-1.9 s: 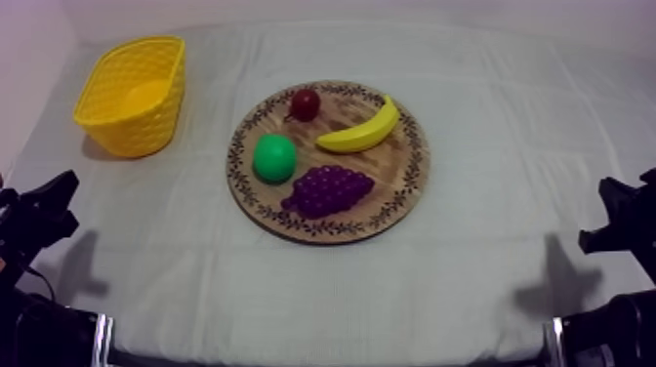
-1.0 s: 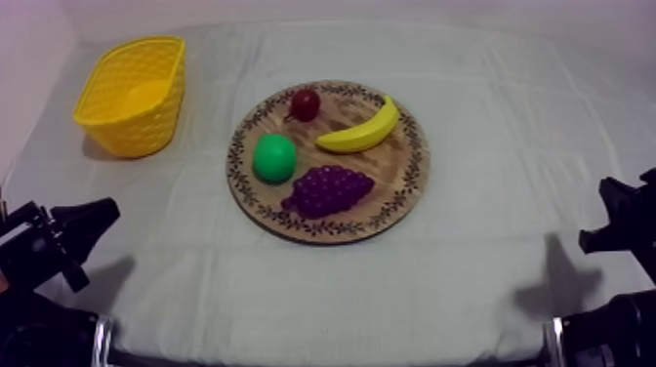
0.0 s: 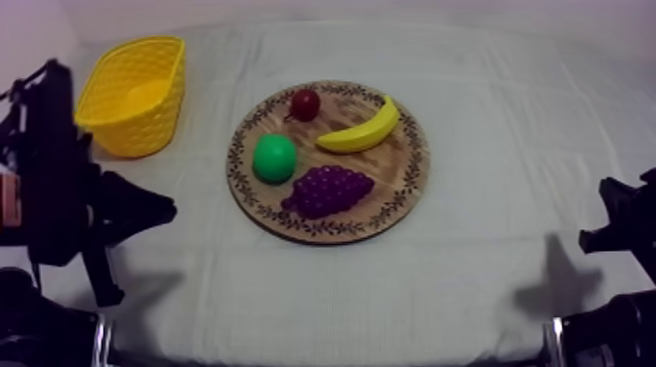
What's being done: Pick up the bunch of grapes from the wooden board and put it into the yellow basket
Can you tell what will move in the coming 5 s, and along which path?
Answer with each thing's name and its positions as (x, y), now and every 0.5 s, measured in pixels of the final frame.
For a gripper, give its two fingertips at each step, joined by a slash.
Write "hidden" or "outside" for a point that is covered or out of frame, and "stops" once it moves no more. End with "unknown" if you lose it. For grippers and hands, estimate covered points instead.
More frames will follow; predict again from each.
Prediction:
purple bunch of grapes: (329, 192) (329, 192) (329, 192) (329, 192) (329, 192) (329, 192) (329, 192) (329, 192) (329, 191) (331, 187) (342, 165)
robot's left gripper: (167, 213)/(167, 213) (238, 198)/(238, 198) (293, 175)/(293, 175) (317, 124)/(318, 130) (316, 118)/(329, 162) (316, 125)/(335, 189) (318, 146)/(334, 207) (315, 158)/(332, 213) (315, 163)/(331, 214) (313, 168)/(329, 208) (328, 146)/(346, 192)

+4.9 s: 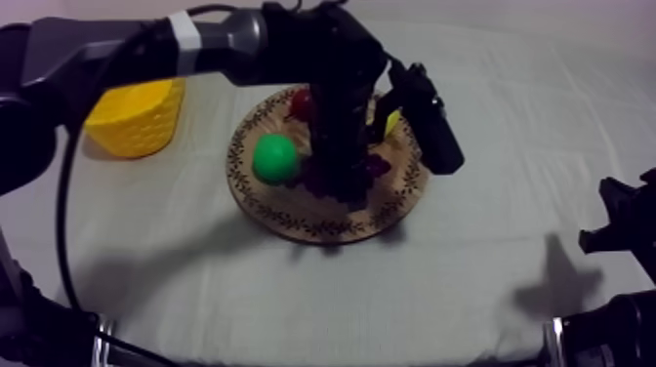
purple bunch of grapes: (339, 173) (354, 131) (290, 81) (224, 35) (151, 15) (99, 10) (109, 18) (122, 40) (127, 65) (132, 89) (136, 114)
robot's left gripper: (325, 155)/(342, 199) (331, 109)/(356, 162) (287, 74)/(316, 116) (211, 31)/(243, 58) (134, 14)/(169, 30) (88, 11)/(123, 19) (96, 25)/(131, 30) (108, 51)/(142, 55) (111, 71)/(146, 74) (108, 76)/(151, 79) (102, 75)/(153, 78)

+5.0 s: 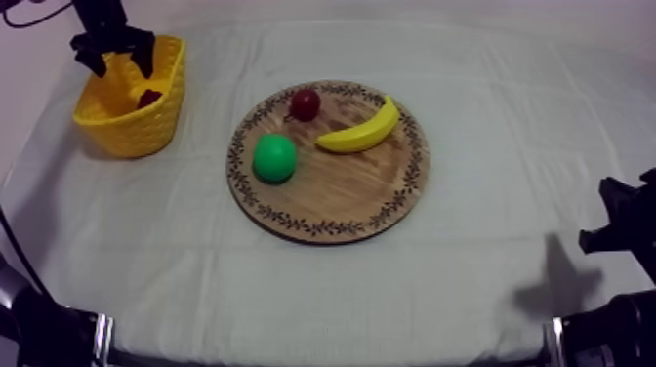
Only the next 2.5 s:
robot's left gripper: (102, 75)/(153, 78) (96, 57)/(134, 57) (80, 54)/(101, 54) (61, 82)/(67, 82) (55, 126)/(55, 126) (64, 180)/(64, 180)

